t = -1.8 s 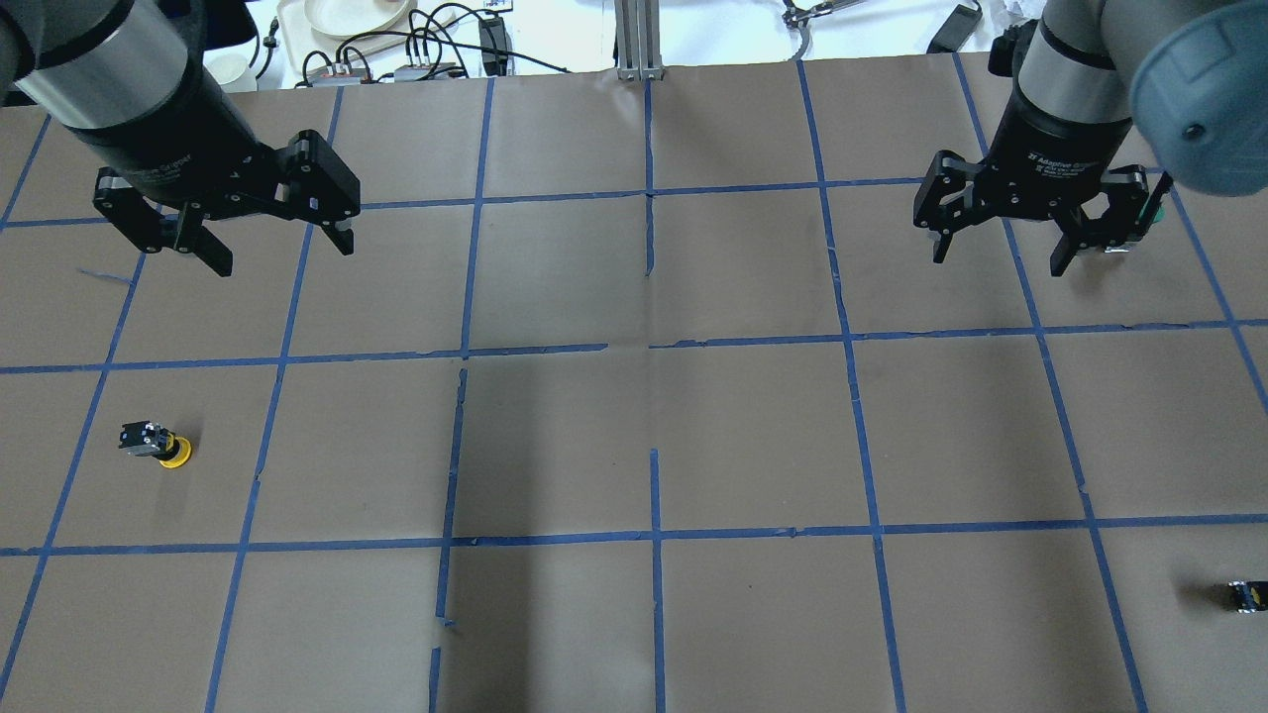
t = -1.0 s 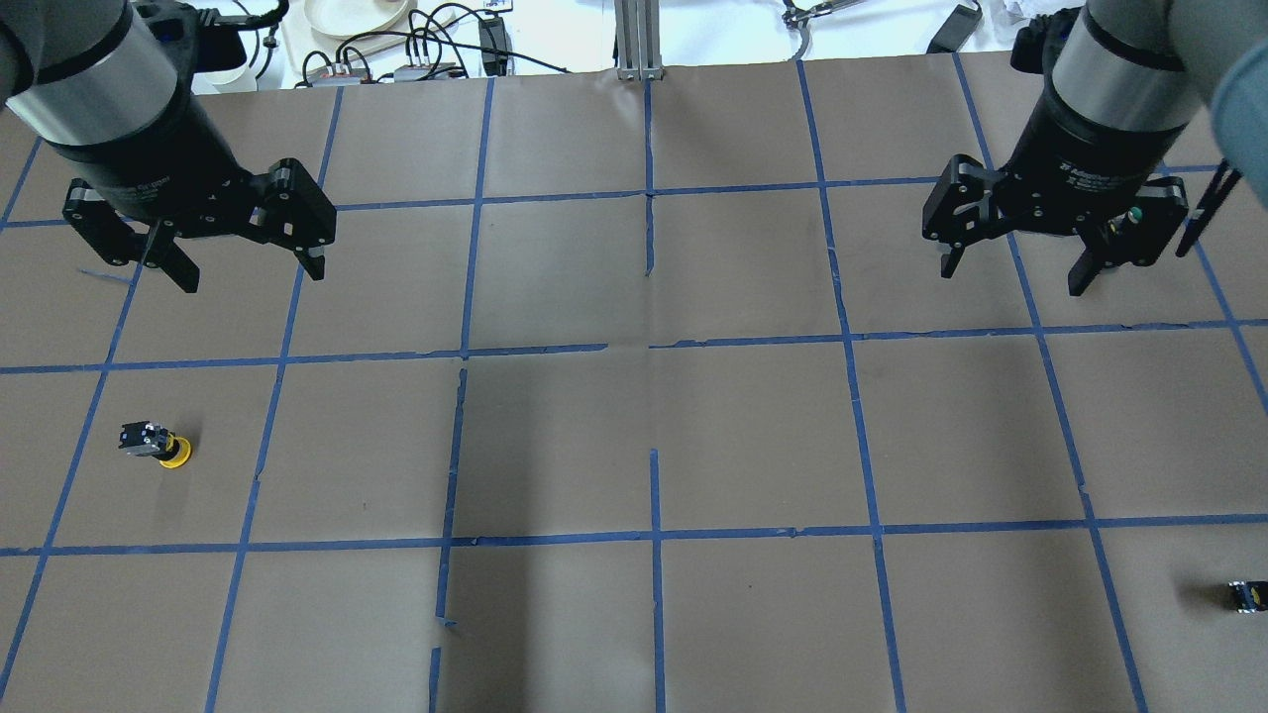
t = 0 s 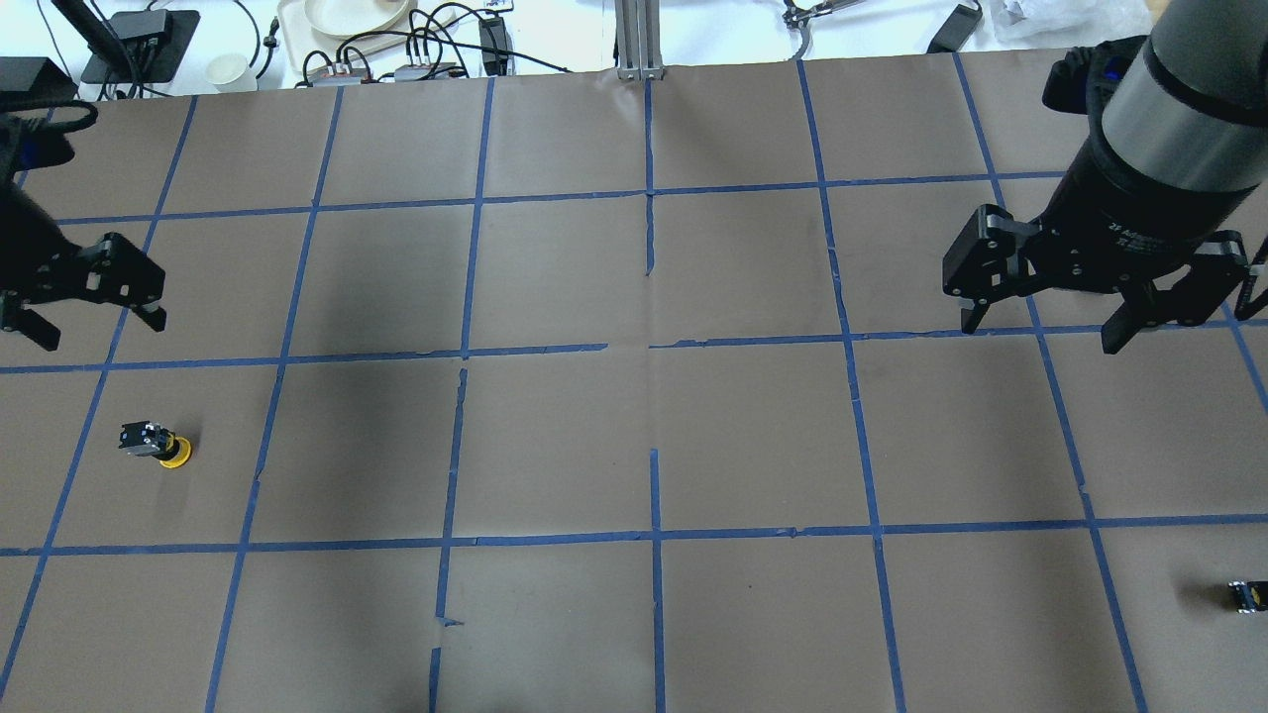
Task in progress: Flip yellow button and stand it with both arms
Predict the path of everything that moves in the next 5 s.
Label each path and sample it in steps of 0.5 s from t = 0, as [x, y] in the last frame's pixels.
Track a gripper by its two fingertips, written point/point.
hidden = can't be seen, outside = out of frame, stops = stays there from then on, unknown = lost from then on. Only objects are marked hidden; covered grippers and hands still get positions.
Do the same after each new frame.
yellow push button: [155, 444] [155, 444] [155, 444] [155, 444] [155, 444] [155, 444] [155, 444] [158, 440] [172, 421] [252, 376] [410, 300]
robot's left gripper: [62, 342]/[161, 323] [36, 403]/[113, 389] [81, 442]/[153, 422] [102, 442]/[177, 424] [106, 435]/[174, 423] [111, 436]/[173, 425] [123, 438]/[168, 430] [133, 436]/[166, 430] [135, 419]/[164, 413] [218, 379]/[243, 369] [388, 300]/[401, 277]
robot's right gripper: [972, 325]/[1102, 341] [979, 330]/[1109, 347] [981, 330]/[1113, 347] [982, 342]/[1113, 360] [994, 346]/[1127, 363] [1020, 349]/[1157, 362] [981, 351]/[1111, 373] [962, 344]/[1088, 374] [962, 350]/[1087, 379] [958, 353]/[1078, 385] [936, 300]/[1035, 358]

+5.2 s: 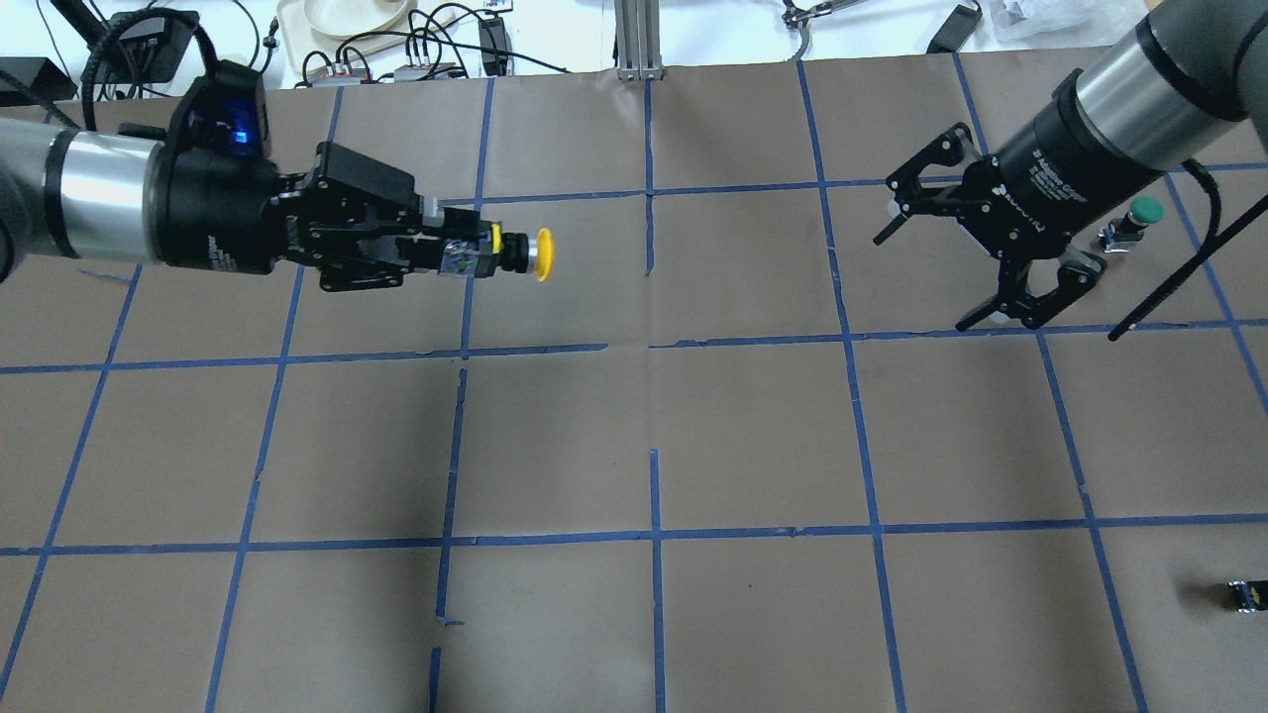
yellow push button: [493, 252] [590, 197] [640, 172] [642, 168] [644, 164] [644, 164] [644, 161] [643, 155] [642, 149] stops
robot's left gripper: [477, 254]/[486, 226] [594, 193]/[596, 155] [622, 182]/[623, 141] [626, 177]/[625, 131] [626, 177]/[626, 131] [626, 176]/[626, 131] [626, 175]/[625, 130] [626, 161]/[624, 114] stops
robot's right gripper: [888, 254]/[968, 329] [816, 158]/[865, 264] [788, 81]/[821, 221] [756, 61]/[785, 218] [721, 76]/[753, 234] [708, 65]/[735, 222] [700, 84]/[723, 216] [693, 121]/[713, 235] [689, 99]/[706, 218] [683, 80]/[696, 196] [678, 106]/[686, 177]

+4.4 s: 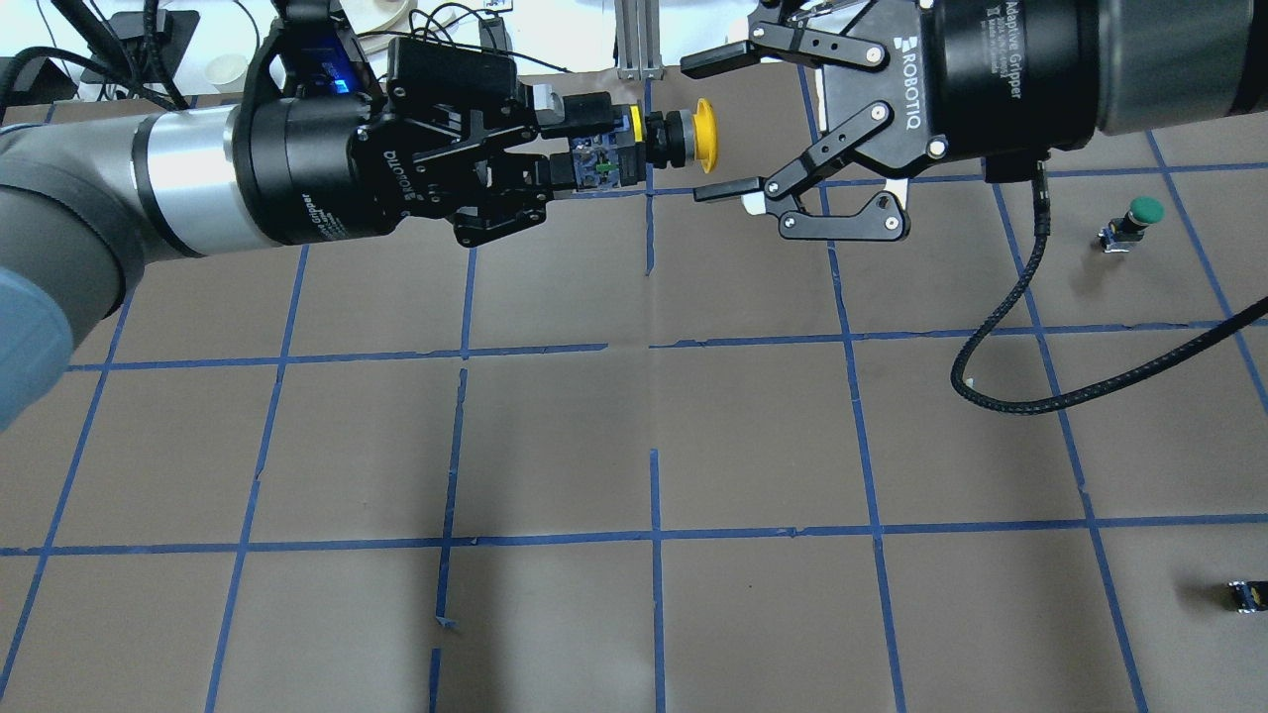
yellow push button: [642, 145] [641, 144] [640, 143] [658, 146] [706, 159] [844, 217] [981, 275] [1097, 310] [1165, 360] [1179, 371] [1194, 381]
robot's left gripper: [626, 159]/[623, 112] [625, 157]/[623, 111] [625, 156]/[623, 110] [610, 181]/[602, 78] [579, 224]/[598, 132] [498, 269]/[553, 209] [351, 287]/[434, 255] [282, 248]/[380, 225] [295, 233]/[400, 226] [268, 228]/[372, 221] [264, 224]/[369, 217]
robot's right gripper: [683, 79]/[696, 195] [679, 102]/[688, 181] [678, 106]/[686, 178] [679, 105]/[687, 177] [732, 115]/[742, 181] [859, 145]/[875, 193] [975, 243]/[1008, 263] [1112, 296]/[1141, 293] [1177, 366]/[1197, 345] [1205, 389]/[1216, 359] [1205, 392]/[1213, 362]

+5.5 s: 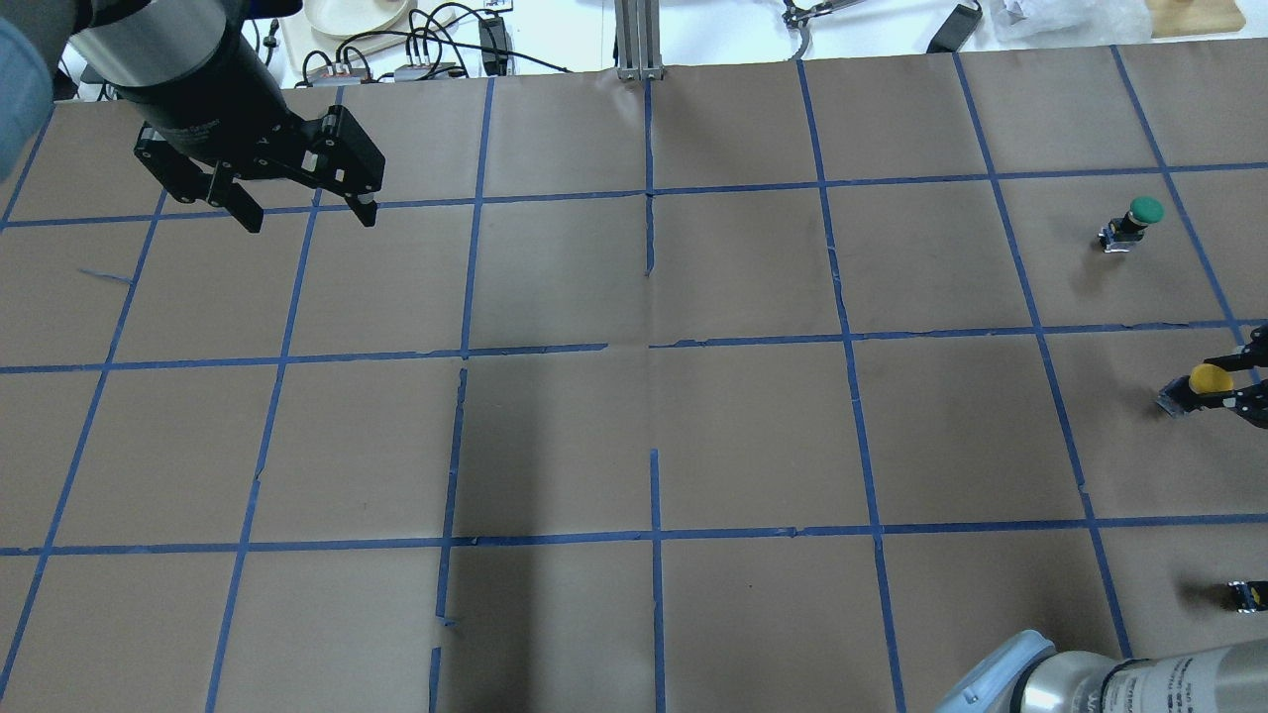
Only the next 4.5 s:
robot's left gripper: [264, 223]/[369, 217] [263, 222]/[368, 215] [263, 222]/[368, 214] [261, 218]/[366, 211] [261, 221]/[366, 214] [262, 226]/[367, 219] [261, 224]/[367, 217] [244, 219]/[353, 215] stops
robot's right gripper: [1203, 395]/[1209, 364] [1201, 395]/[1207, 364] [1207, 417]/[1220, 354] [1205, 383]/[1248, 338] [1137, 320]/[1217, 316] [1051, 275]/[1153, 299] [965, 281]/[1077, 311] [908, 303]/[1022, 322] [898, 302]/[1013, 318] [912, 295]/[1027, 313]

